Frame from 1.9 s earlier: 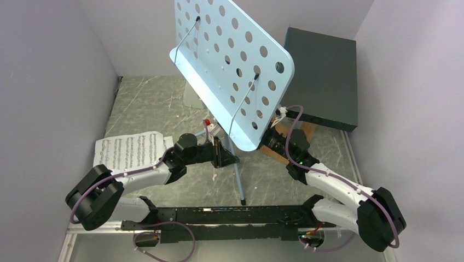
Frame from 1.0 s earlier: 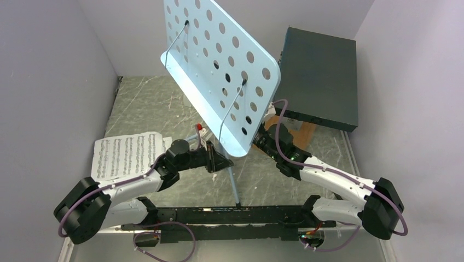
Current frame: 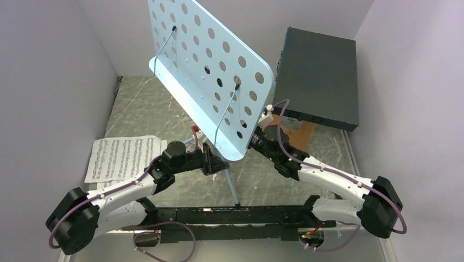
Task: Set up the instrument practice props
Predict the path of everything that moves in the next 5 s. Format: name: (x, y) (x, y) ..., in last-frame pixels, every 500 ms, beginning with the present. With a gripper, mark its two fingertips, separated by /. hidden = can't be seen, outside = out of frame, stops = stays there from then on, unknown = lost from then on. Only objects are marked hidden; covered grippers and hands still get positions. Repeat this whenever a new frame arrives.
light blue music stand: (211, 86) (212, 88) (223, 85) (227, 84) (227, 84) (225, 84) (225, 84) (223, 85) (223, 86) stops
robot's right gripper: (224, 131)/(225, 132) (227, 131)/(228, 133) (238, 155)/(248, 155) (238, 161)/(244, 142) (233, 156)/(234, 139) (227, 140)/(228, 127) (229, 138)/(229, 128) (228, 131)/(228, 130) (231, 130)/(231, 130) (227, 141)/(238, 130) (233, 169)/(240, 145)

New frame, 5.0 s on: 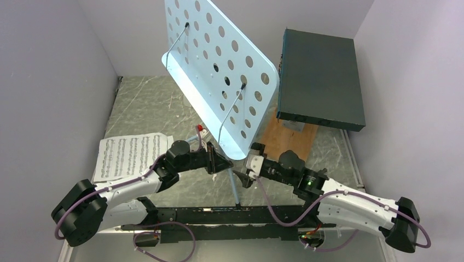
light blue music stand: (220, 86) (218, 86) (218, 86) (217, 83) (215, 82) (214, 83) (215, 83) (214, 79) (214, 69) (218, 61) (224, 58)
sheet music page: (141, 162) (140, 163) (139, 163) (139, 164) (138, 165) (138, 165) (138, 165) (137, 166) (137, 170) (137, 173) (138, 174)
robot's left gripper: (232, 164)/(232, 165) (231, 165)/(231, 165) (231, 165)/(231, 165) (229, 162)/(230, 163) (226, 164)/(229, 166) (208, 163)/(220, 170) (177, 143)/(198, 145) (194, 130)/(213, 137) (201, 129)/(203, 131) (204, 129)/(206, 131) (207, 130)/(209, 131)
robot's right gripper: (233, 169)/(240, 145) (229, 142)/(235, 126) (225, 133)/(226, 132) (224, 128)/(225, 128) (223, 126)/(237, 123) (225, 144)/(242, 135) (220, 161)/(233, 154) (219, 159)/(222, 157) (228, 147)/(230, 145) (232, 140)/(234, 138) (235, 135)/(237, 134)

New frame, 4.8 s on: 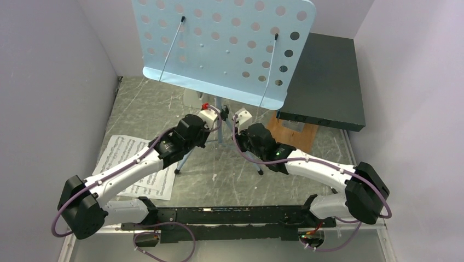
sheet music page: (132, 161) (132, 161) (132, 161) (132, 161) (132, 161) (133, 161) (132, 161) (131, 161) (132, 161) (147, 158) (167, 153)
robot's left gripper: (206, 131)/(208, 132) (210, 131)/(212, 132) (214, 128)/(217, 129) (192, 138)/(211, 141) (159, 152)/(179, 142) (153, 147)/(167, 137) (154, 152)/(164, 144) (157, 154)/(160, 151) (156, 146)/(156, 146) (162, 142)/(162, 142) (167, 136)/(167, 136)
robot's right gripper: (234, 137)/(236, 135) (238, 133)/(241, 131) (242, 129)/(252, 125) (236, 135)/(254, 126) (230, 154)/(247, 140) (236, 158)/(253, 145) (238, 159)/(255, 145) (238, 160)/(255, 146) (229, 167)/(246, 151) (193, 172)/(207, 155) (183, 160)/(193, 148)

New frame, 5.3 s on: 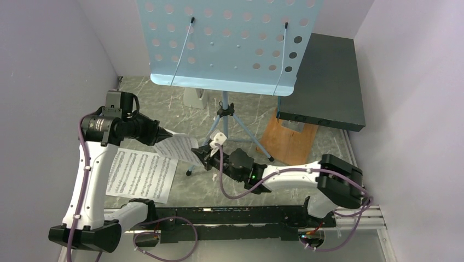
sheet music page: (178, 149) (198, 150) (215, 176) (205, 178) (195, 172) (196, 154) (201, 138) (204, 122) (225, 71) (233, 52) (235, 48)
robot's left gripper: (171, 134)/(171, 134) (164, 138)/(177, 119) (187, 133)/(193, 142) (200, 159)/(195, 175) (194, 157)/(194, 157) (186, 138)/(186, 138) (183, 122)/(183, 122) (184, 109)/(184, 110) (162, 68)/(177, 72) (163, 65)/(179, 63) (180, 58)/(189, 58)
robot's right gripper: (192, 149)/(192, 148) (209, 149)/(209, 149) (229, 176)/(228, 176) (228, 173)/(228, 173) (220, 165)/(219, 156) (228, 156)/(228, 133) (229, 143)/(225, 133) (227, 126)/(227, 126) (251, 68)/(251, 68) (252, 55)/(252, 55) (254, 51)/(254, 50)

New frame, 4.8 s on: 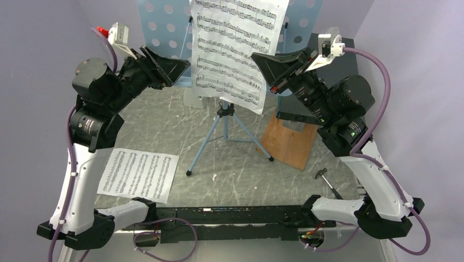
sheet music page: (235, 49) (236, 46) (234, 41) (225, 38) (209, 36) (194, 36) (183, 39) stops
robot's left gripper: (177, 62)/(188, 61) (187, 53)/(192, 53) (188, 49)/(188, 49) (190, 52)/(190, 52) (189, 54)/(189, 54) (189, 54)/(189, 54) (189, 54)/(189, 55) (169, 60)/(185, 74) (148, 121)/(165, 126) (162, 167)/(179, 152) (146, 165)/(154, 145)
robot's right gripper: (254, 53)/(254, 52) (256, 46)/(257, 46) (256, 40)/(256, 40) (248, 34)/(248, 33) (233, 28)/(233, 28) (219, 27)/(219, 27) (209, 28)/(209, 28) (213, 34)/(225, 25) (229, 105)/(240, 87) (207, 158)/(215, 140) (188, 182)/(200, 168)

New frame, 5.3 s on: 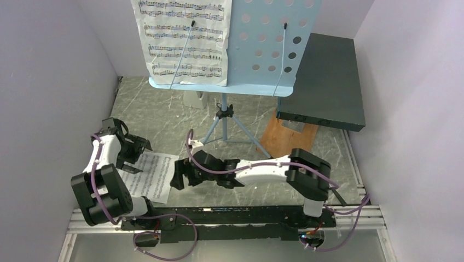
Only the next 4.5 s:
sheet music page: (138, 175) (138, 175) (138, 175) (137, 175) (135, 175) (135, 174) (140, 172) (145, 169) (167, 175) (168, 176)
robot's left gripper: (141, 170)/(150, 151) (134, 172)/(145, 154) (136, 176)/(147, 159) (135, 177)/(147, 159) (134, 177)/(146, 160) (134, 177)/(145, 159) (132, 176)/(144, 158) (132, 159)/(145, 141) (154, 174)/(165, 157) (157, 175)/(167, 157)
robot's right gripper: (171, 183)/(188, 177) (162, 184)/(179, 186) (158, 179)/(175, 183) (155, 176)/(171, 181) (162, 176)/(170, 177) (164, 171)/(168, 171) (166, 172)/(166, 172) (175, 165)/(175, 165) (198, 172)/(199, 171) (191, 176)/(198, 174)

